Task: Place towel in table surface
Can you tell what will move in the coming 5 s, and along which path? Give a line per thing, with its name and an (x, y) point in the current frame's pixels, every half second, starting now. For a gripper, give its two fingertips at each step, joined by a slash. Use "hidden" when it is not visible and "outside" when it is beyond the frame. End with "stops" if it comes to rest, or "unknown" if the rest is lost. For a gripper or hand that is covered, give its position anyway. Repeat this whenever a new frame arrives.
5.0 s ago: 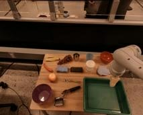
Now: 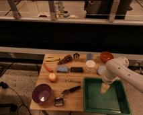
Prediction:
robot's right gripper: (103, 91)/(101, 75) (103, 90)/(101, 75) (103, 85)/(102, 71) (102, 82)/(101, 68) (102, 79)/(101, 66) (102, 76)/(102, 63) (103, 75)/(104, 62) (104, 74)/(104, 61) (103, 74)/(103, 61) (102, 72)/(103, 60) (102, 72)/(103, 61)

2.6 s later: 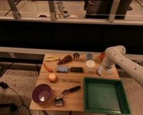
robot's right gripper: (102, 75)/(102, 63) (103, 75)/(104, 62) (103, 74)/(104, 61) (103, 73)/(103, 61) (102, 72)/(103, 60) (102, 72)/(103, 61) (103, 72)/(105, 62) (104, 73)/(106, 63) (103, 74)/(105, 64) (103, 75)/(105, 65) (103, 75)/(105, 66)

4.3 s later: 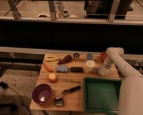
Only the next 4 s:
robot's right gripper: (103, 74)/(105, 64) (103, 75)/(105, 66) (104, 73)/(105, 68) (104, 71)/(105, 70) (104, 70)/(105, 68) (104, 69)/(104, 68) (105, 69)/(105, 68) (105, 72)/(106, 66) (107, 74)/(108, 65)

